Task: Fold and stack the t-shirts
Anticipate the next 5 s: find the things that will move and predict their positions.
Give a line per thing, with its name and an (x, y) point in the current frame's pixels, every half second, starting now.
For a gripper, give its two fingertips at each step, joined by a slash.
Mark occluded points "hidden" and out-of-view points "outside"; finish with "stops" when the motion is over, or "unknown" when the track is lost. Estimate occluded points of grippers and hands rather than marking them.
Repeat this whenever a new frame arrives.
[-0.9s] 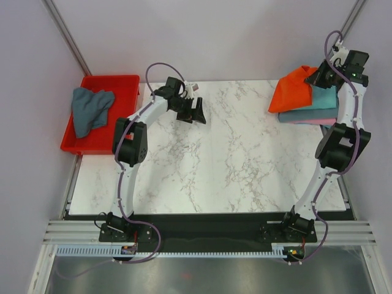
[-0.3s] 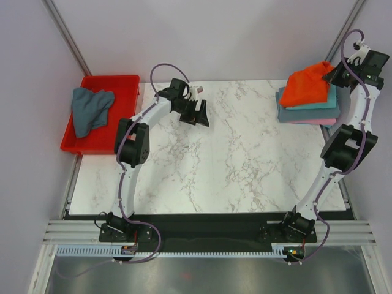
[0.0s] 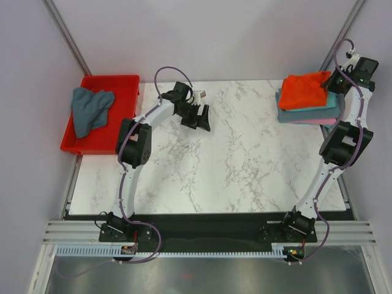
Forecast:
orange t-shirt: (304, 91) (309, 88) (312, 87) (311, 88) (309, 90) stops
robot's left gripper: (197, 128)/(210, 130) (198, 130)/(211, 133) (199, 131)/(212, 134) (200, 131)/(213, 135) (199, 131)/(212, 135) (199, 132)/(213, 137) (198, 134)/(211, 141) (199, 137)/(212, 144) (197, 138)/(210, 146) (198, 133)/(212, 143) (184, 79)/(203, 87)
robot's right gripper: (323, 86)/(323, 86) (329, 83)/(329, 83) (334, 85)/(334, 85) (330, 70)/(342, 72) (290, 73)/(296, 76) (305, 97)/(309, 105) (305, 96)/(307, 104) (315, 73)/(318, 80) (301, 78)/(307, 83) (312, 60)/(320, 66) (242, 72)/(260, 70)

